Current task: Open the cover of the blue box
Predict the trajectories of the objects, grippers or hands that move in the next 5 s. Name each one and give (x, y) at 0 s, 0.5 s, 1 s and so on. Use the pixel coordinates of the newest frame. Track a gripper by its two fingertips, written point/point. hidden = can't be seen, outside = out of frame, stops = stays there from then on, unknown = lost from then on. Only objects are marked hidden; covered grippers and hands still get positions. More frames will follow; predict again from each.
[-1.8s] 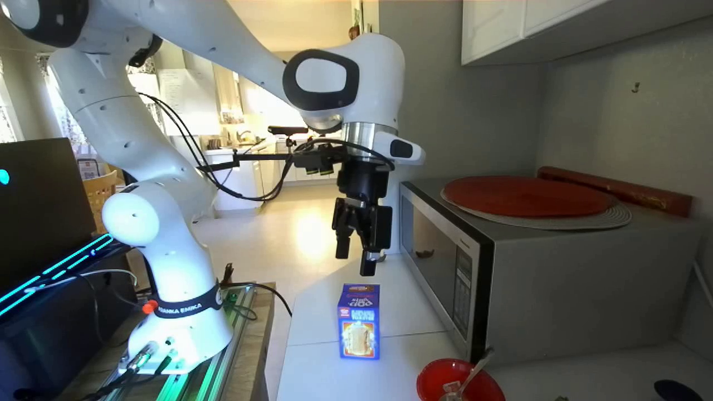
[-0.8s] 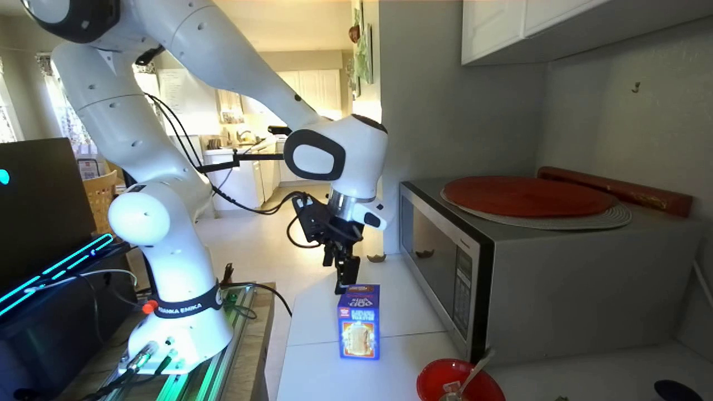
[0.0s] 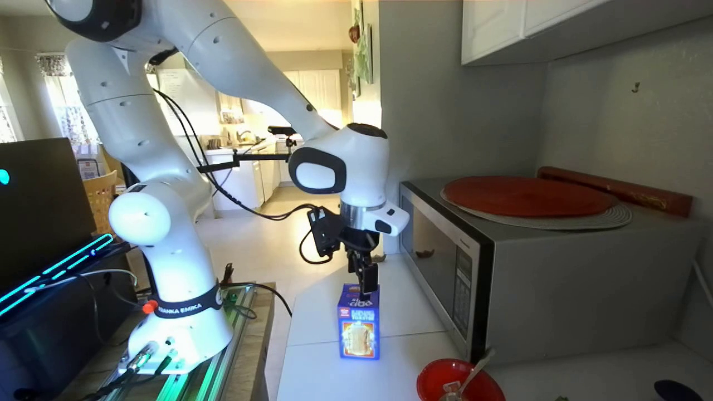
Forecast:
gripper: (365, 300)/(354, 274) (365, 301)/(354, 275) (360, 320)/(353, 291) (355, 327)/(350, 296) (355, 322)/(352, 291) (354, 321)/(351, 291) (359, 318)/(358, 298) (363, 313)/(363, 307) (364, 316)/(363, 307) (365, 309)/(363, 285) (355, 305)/(353, 276)

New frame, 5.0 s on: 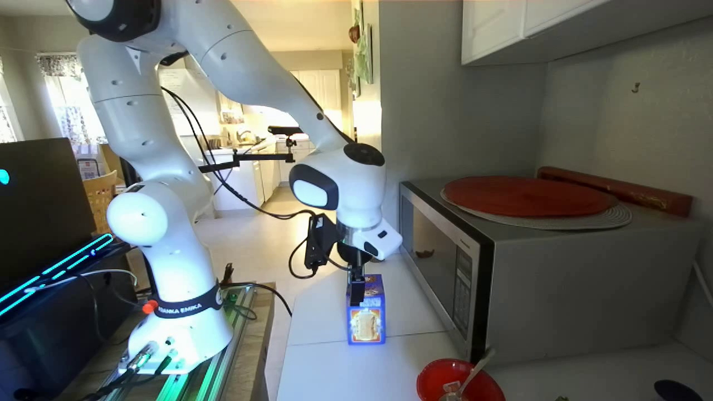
gripper: (355, 305)/(353, 276) (353, 314)/(350, 285) (355, 311)/(351, 283) (361, 302)/(359, 274) (358, 312)/(358, 282) (358, 316)/(360, 290) (361, 312)/(362, 300) (362, 314)/(364, 293) (363, 296)/(363, 266) (354, 286)/(352, 257) (346, 278)/(340, 249)

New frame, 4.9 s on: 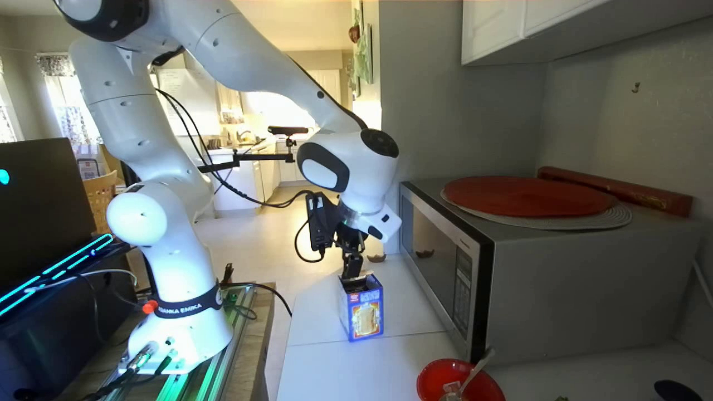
blue box: (361, 306) (361, 306) (361, 306) (361, 306) (361, 306) (370, 308) (379, 310) (392, 310) (393, 302) stops
gripper: (345, 279)/(339, 250) (352, 274)/(344, 245) (360, 282)/(352, 253) (359, 286)/(353, 263) (360, 272)/(357, 265) (356, 268)/(356, 267) (375, 271)/(375, 271) (391, 274)/(391, 274) (386, 271)/(385, 270) (370, 269)/(368, 269) (372, 274)/(358, 271)

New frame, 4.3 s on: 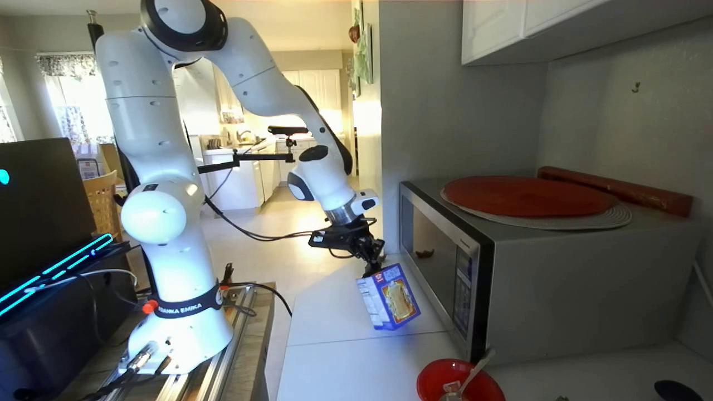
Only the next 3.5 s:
gripper: (376, 268)/(375, 268) (370, 272)/(362, 271) (375, 274)/(355, 270) (379, 274)/(356, 268) (380, 276)/(357, 268) (392, 270)/(371, 256) (409, 256)/(388, 239) (404, 245)/(387, 228)

